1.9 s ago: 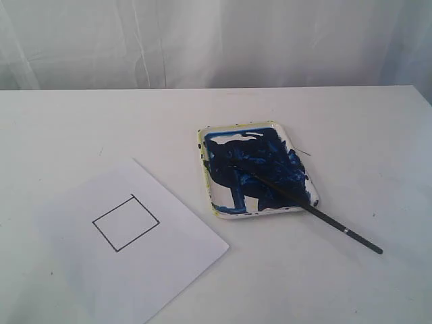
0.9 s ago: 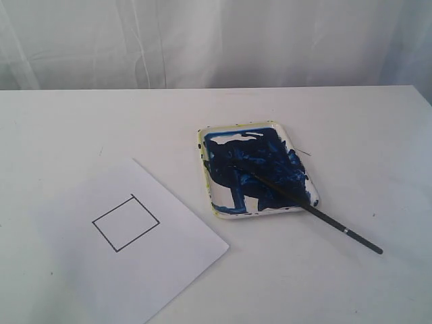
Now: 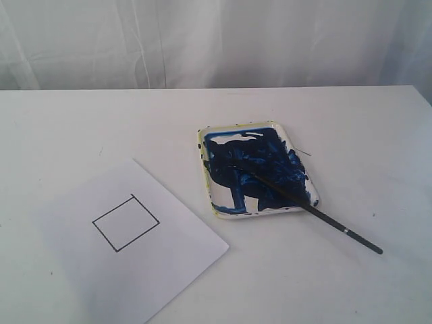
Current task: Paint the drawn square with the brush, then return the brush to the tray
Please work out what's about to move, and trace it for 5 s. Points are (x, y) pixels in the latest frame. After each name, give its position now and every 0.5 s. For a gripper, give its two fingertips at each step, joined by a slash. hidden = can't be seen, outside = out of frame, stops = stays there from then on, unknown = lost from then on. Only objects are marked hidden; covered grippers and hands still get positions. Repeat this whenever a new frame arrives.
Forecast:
white paper with drawn square: (129, 238) (129, 238) (129, 238) (129, 238) (129, 238) (129, 238) (128, 237) (121, 232) stops
robot's left gripper: outside outside outside/(9, 165) (28, 170)/(44, 189) (50, 186)/(59, 207) (53, 192)/(64, 216) (57, 211)/(68, 233) (50, 210)/(61, 233) (46, 207)/(58, 230) stops
robot's right gripper: outside outside outside outside (405, 103)/(405, 103) (376, 116)/(403, 114) (371, 118)/(404, 115) (371, 118)/(404, 115) (364, 135)/(396, 131) (343, 168)/(371, 159) (338, 194)/(364, 186)

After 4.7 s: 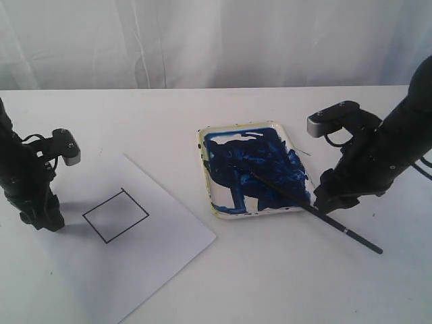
black paintbrush: (305, 206) (305, 206) (306, 205) (306, 205) (306, 203) (311, 194) (307, 163) (217, 180) (185, 216) (178, 210) (173, 206)
robot's right gripper: (340, 186)/(366, 178) (332, 204)/(357, 196) (333, 209)/(351, 203) (336, 205)/(348, 201) (340, 205)/(346, 203) (343, 195)/(348, 192) (343, 160)/(348, 155) (260, 161)/(263, 155) (232, 190)/(235, 183) (217, 179)/(220, 173) (214, 180)/(217, 174)

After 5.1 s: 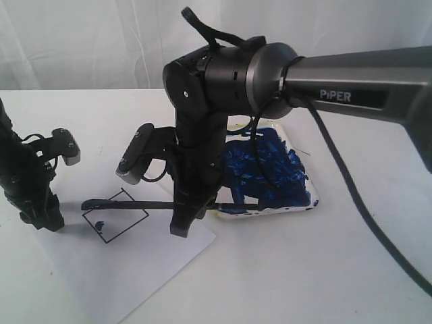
black paintbrush: (171, 205) (176, 211) (180, 217) (184, 223) (184, 221) (186, 224) (190, 226) (195, 233) (201, 237) (206, 231) (207, 215)
robot's right gripper: (213, 181)/(217, 175) (216, 193)/(219, 187) (224, 202)/(227, 196) (229, 202)/(232, 196) (230, 201)/(233, 194) (231, 202)/(234, 196) (234, 205)/(238, 199) (235, 212)/(238, 206) (246, 218)/(249, 211) (249, 215)/(253, 209) (250, 200)/(253, 194)

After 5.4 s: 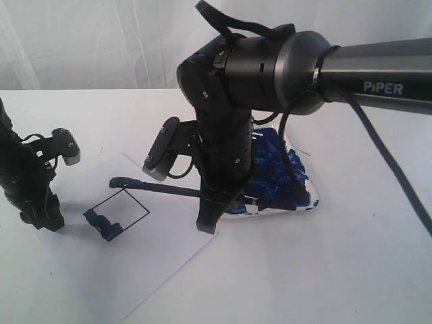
black paintbrush: (203, 194) (201, 191) (198, 192) (181, 215) (183, 218) (186, 220) (190, 219) (193, 217) (199, 221) (194, 232) (198, 224)
robot's right gripper: (245, 179)/(249, 172) (241, 173)/(244, 167) (239, 174)/(243, 169) (221, 199)/(225, 194) (216, 206)/(220, 201) (228, 205)/(232, 200) (234, 200)/(238, 195) (231, 204)/(235, 199) (240, 206)/(243, 200) (236, 215)/(239, 209) (251, 203)/(254, 197)

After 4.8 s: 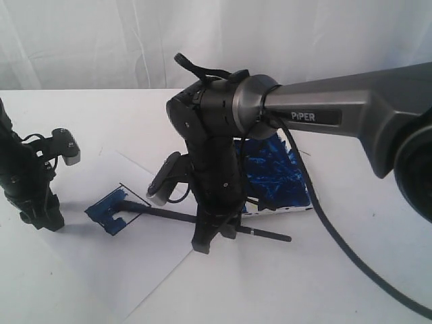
black paintbrush: (202, 221) (194, 228) (206, 217) (199, 223) (206, 213) (213, 208) (216, 209) (219, 213) (213, 215) (223, 205) (223, 206)
robot's right gripper: (244, 209)/(247, 203) (237, 211)/(240, 205) (254, 198)/(257, 192) (246, 207)/(248, 201) (254, 197)/(256, 191) (262, 187)/(264, 180) (258, 201)/(260, 194) (264, 197)/(266, 190) (257, 198)/(259, 191) (271, 189)/(273, 182) (270, 189)/(271, 182)

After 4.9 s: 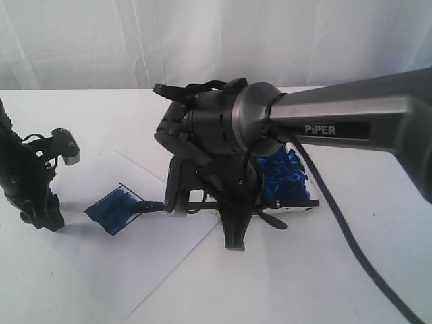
black paintbrush: (224, 205) (217, 208) (217, 211) (220, 205) (221, 200) (222, 199) (225, 194) (226, 190) (218, 200) (225, 194) (219, 201)
robot's right gripper: (273, 189)/(275, 182) (261, 192)/(263, 184) (261, 191)/(263, 184) (265, 195)/(267, 188) (272, 179)/(273, 172) (262, 189)/(263, 182) (276, 178)/(277, 171) (276, 173)/(277, 165) (265, 187)/(265, 180) (273, 178)/(274, 171) (260, 185)/(260, 177)

